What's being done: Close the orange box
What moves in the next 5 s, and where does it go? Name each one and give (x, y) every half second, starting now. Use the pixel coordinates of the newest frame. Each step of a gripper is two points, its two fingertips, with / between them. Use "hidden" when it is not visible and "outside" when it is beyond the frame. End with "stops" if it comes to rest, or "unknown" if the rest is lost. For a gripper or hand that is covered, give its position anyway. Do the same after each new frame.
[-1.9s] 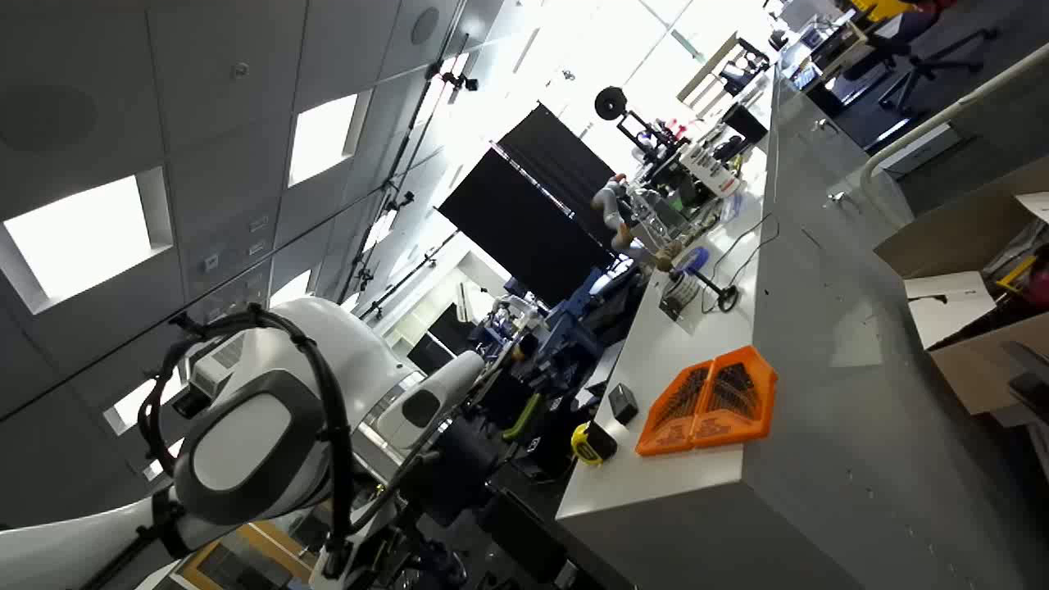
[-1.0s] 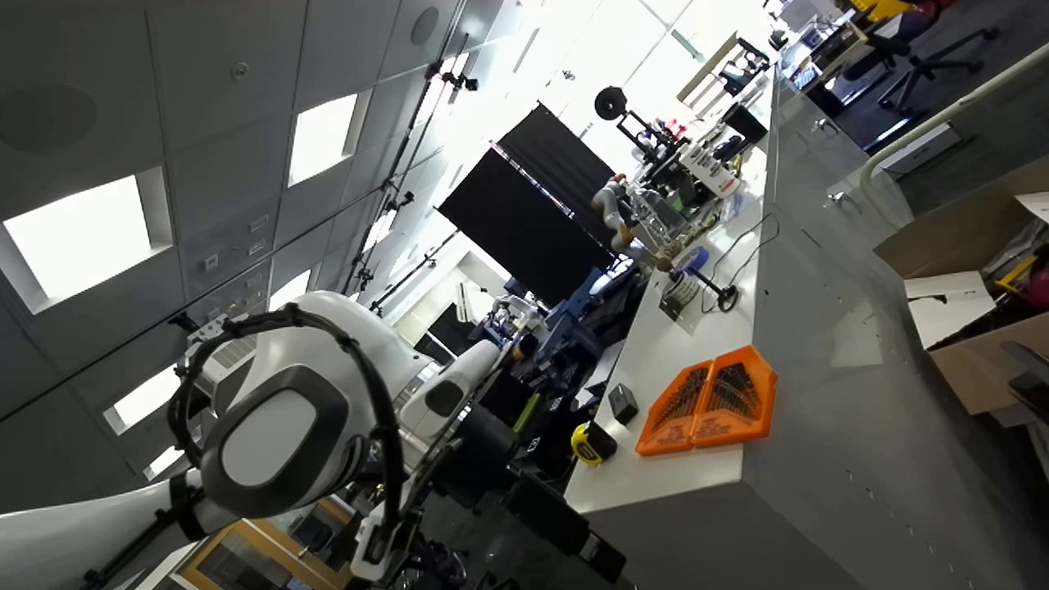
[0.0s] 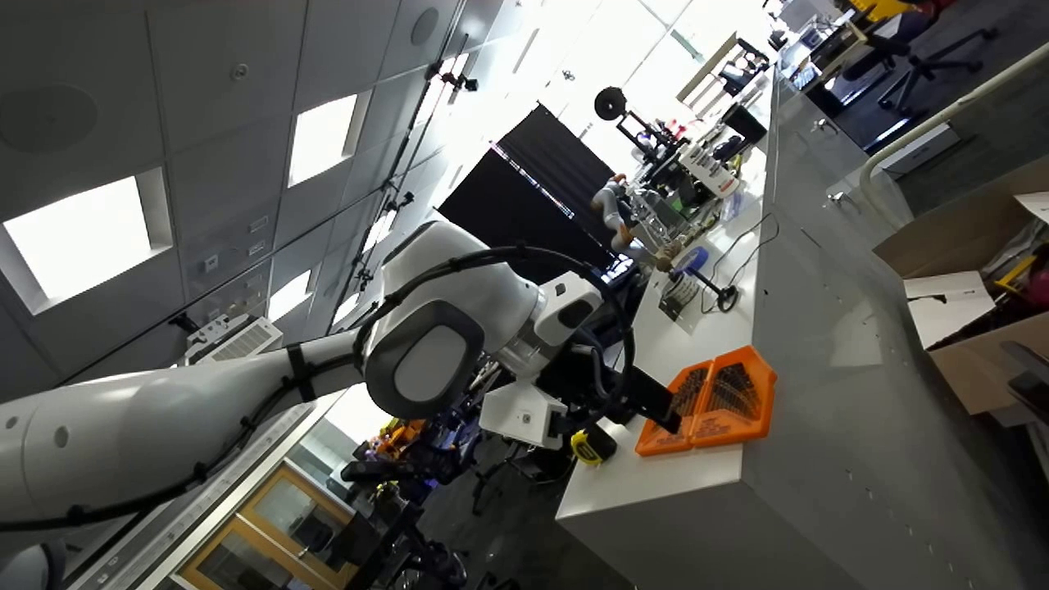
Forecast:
gripper: (676, 424)/(623, 417) (668, 396)/(613, 380) (694, 364)/(636, 346) (734, 371)/(669, 351) (744, 386)/(680, 363) (773, 409)/(707, 382) (800, 418)/(733, 389) (797, 426)/(733, 394) (789, 428)/(727, 397) (777, 431)/(718, 399) (755, 426)/(726, 411)

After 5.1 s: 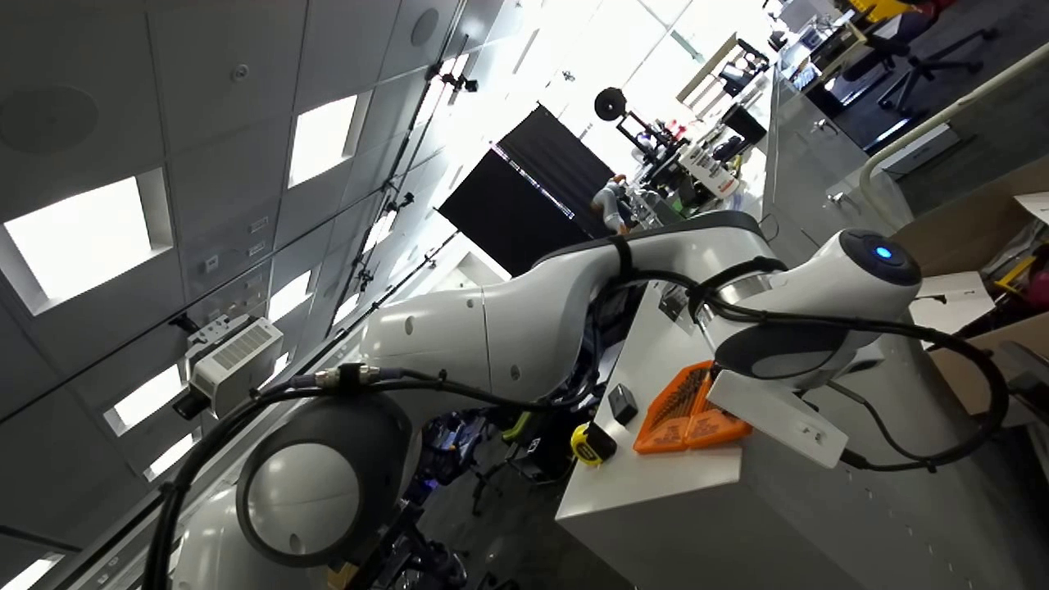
orange drill bit case: (705, 402) (703, 397) (700, 394) (695, 391) (692, 389) (689, 387) (685, 388) (682, 390) (676, 393) (669, 398) (664, 405)
gripper: (752, 425)/(728, 412) (738, 407)/(724, 400) (737, 388)/(723, 383) (724, 377)/(710, 376) (707, 368)/(694, 369) (694, 370)/(683, 371) (682, 373)/(672, 377) (668, 374)/(660, 379) (657, 377)/(651, 383) (647, 382)/(642, 388) (652, 412)/(639, 428)

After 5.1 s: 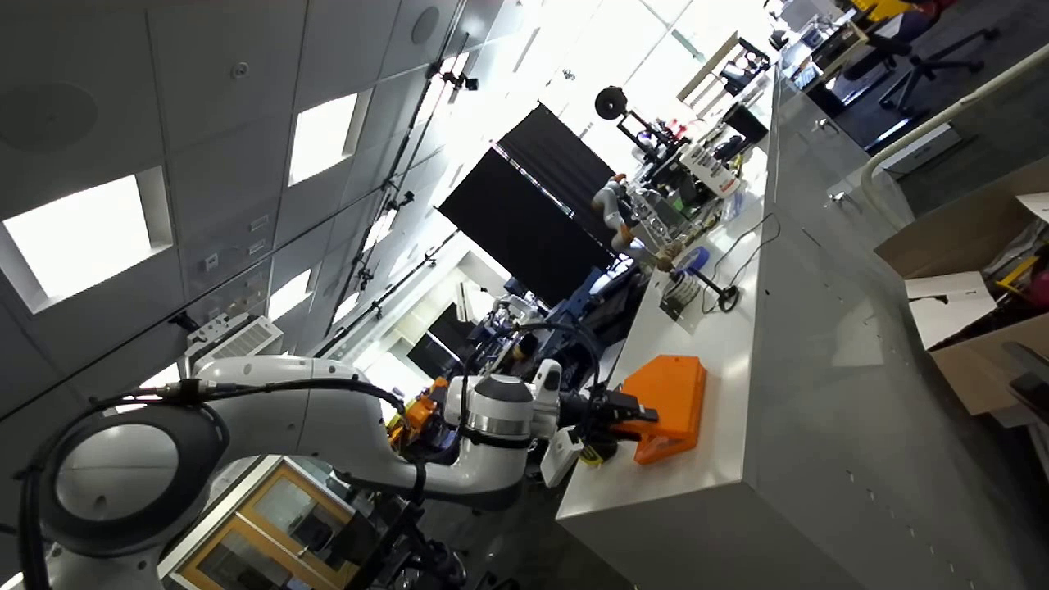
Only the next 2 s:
gripper: (653, 415)/(638, 433) (646, 420)/(626, 443) (621, 407)/(602, 428) (609, 405)/(584, 419) (607, 391)/(578, 404)

